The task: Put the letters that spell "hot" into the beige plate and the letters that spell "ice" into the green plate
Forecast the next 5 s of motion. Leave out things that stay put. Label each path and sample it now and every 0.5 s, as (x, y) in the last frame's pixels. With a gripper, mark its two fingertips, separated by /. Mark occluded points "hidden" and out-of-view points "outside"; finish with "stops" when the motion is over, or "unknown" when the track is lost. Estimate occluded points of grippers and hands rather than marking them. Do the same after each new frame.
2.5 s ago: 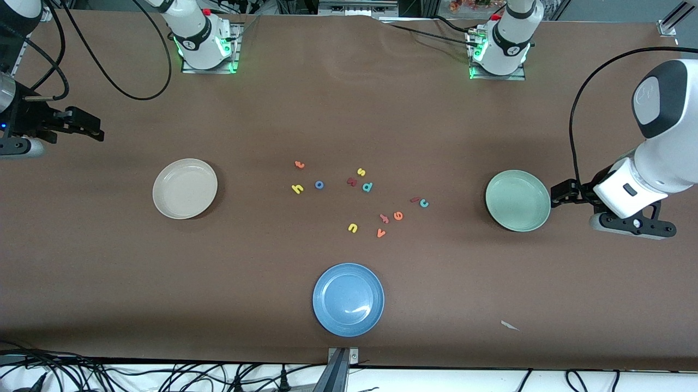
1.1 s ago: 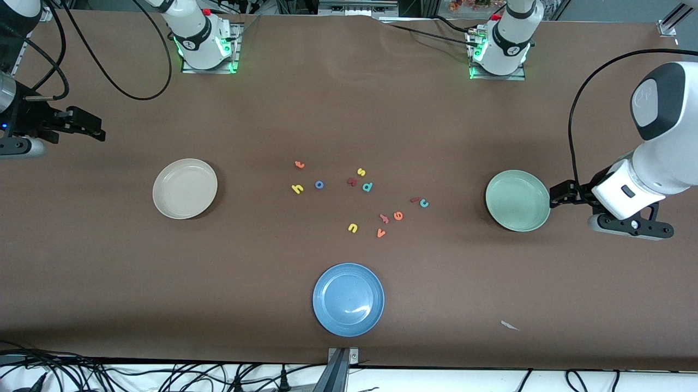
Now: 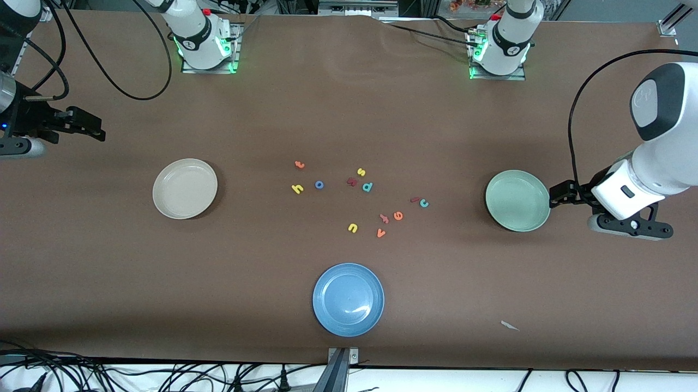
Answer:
robot's left gripper: (552, 202)/(591, 207) (552, 202)/(591, 207) (552, 202)/(591, 207) (547, 203)/(586, 207) (472, 208)/(506, 200) (441, 223)/(467, 208) (421, 218)/(442, 203) (417, 213)/(434, 200) (414, 209)/(428, 198) (415, 207)/(425, 199) (418, 206)/(423, 202)
robot's right gripper: (60, 140)/(103, 137) (60, 140)/(103, 137) (60, 140)/(103, 137) (64, 140)/(106, 137) (67, 140)/(109, 137) (66, 141)/(107, 138) (64, 141)/(106, 138) (94, 149)/(134, 144) (133, 161)/(172, 157) (168, 172)/(205, 167) (215, 174)/(249, 171)

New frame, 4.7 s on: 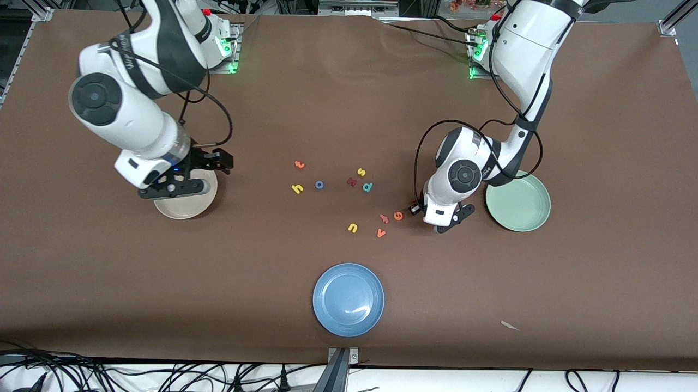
robot's left gripper: (417, 205)/(423, 201) (426, 209)/(431, 205) (484, 199)/(492, 196) (510, 197)/(517, 196) (502, 199)/(522, 197) (462, 202)/(491, 194) (426, 214)/(448, 196) (412, 211)/(429, 190) (406, 208)/(420, 188) (409, 209)/(420, 192) (410, 206)/(416, 196)
robot's right gripper: (190, 175)/(226, 171) (235, 172)/(268, 169) (262, 184)/(291, 186) (277, 185)/(305, 189) (281, 188)/(308, 193) (283, 188)/(308, 193) (287, 187)/(309, 192) (289, 188)/(307, 192) (293, 189)/(304, 192) (270, 185)/(282, 186) (192, 188)/(206, 187)

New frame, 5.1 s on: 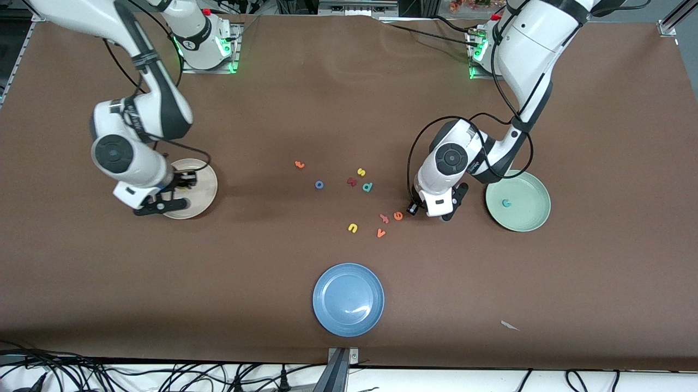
robot's left gripper: (411, 205)/(415, 198) (413, 204)/(415, 201) (430, 210)/(432, 208) (489, 200)/(492, 199) (521, 195)/(524, 194) (524, 194)/(528, 193) (497, 203)/(521, 199) (433, 220)/(460, 208) (395, 218)/(421, 208) (393, 217)/(415, 211) (390, 215)/(409, 210)
robot's right gripper: (176, 189)/(190, 186) (158, 188)/(180, 184) (187, 184)/(207, 183) (249, 175)/(270, 178) (282, 168)/(302, 174) (289, 163)/(308, 168) stops

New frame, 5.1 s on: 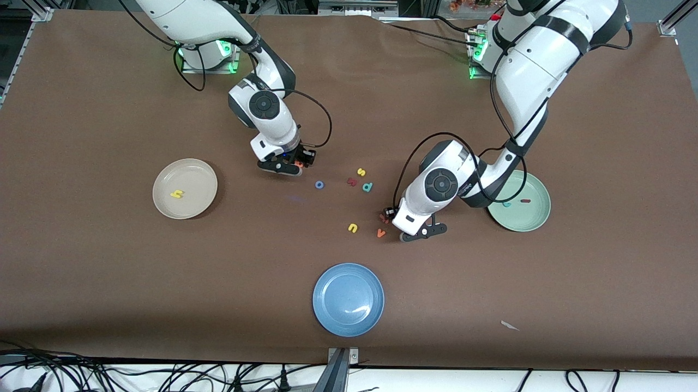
robot's left gripper: (390, 215)/(409, 210) (393, 216)/(412, 211) (397, 217)/(405, 214) (419, 222)/(428, 220) (476, 201)/(485, 200) (511, 190)/(520, 190) (508, 185)/(520, 185) (515, 189)/(546, 190) (544, 188)/(583, 187) (548, 182)/(589, 181) (552, 186)/(594, 185)
robot's right gripper: (293, 163)/(306, 165) (293, 163)/(306, 165) (294, 165)/(304, 167) (293, 167)/(302, 168) (260, 177)/(264, 178) (275, 168)/(291, 171) (288, 163)/(303, 167) stops

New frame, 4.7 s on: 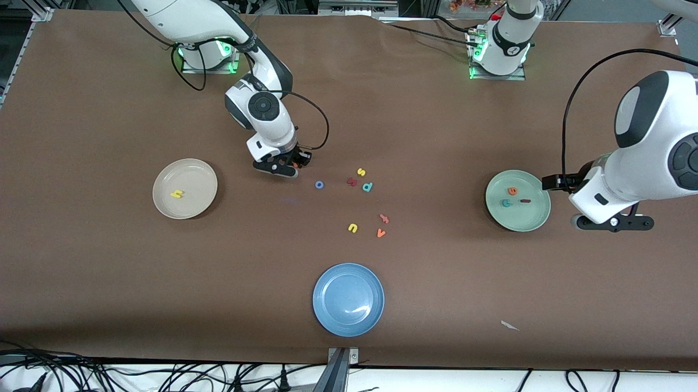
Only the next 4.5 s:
orange letter t: (294, 164) (294, 164) (294, 164) hidden hidden hidden hidden hidden (189, 184) (189, 184)
robot's right gripper: (289, 164)/(300, 166) (291, 164)/(300, 166) (291, 165)/(299, 166) (282, 164)/(290, 166) (237, 170)/(246, 171) (199, 173)/(208, 172) (173, 176)/(191, 175) (205, 173)/(225, 174) (271, 175)/(291, 179) (300, 175)/(318, 181)

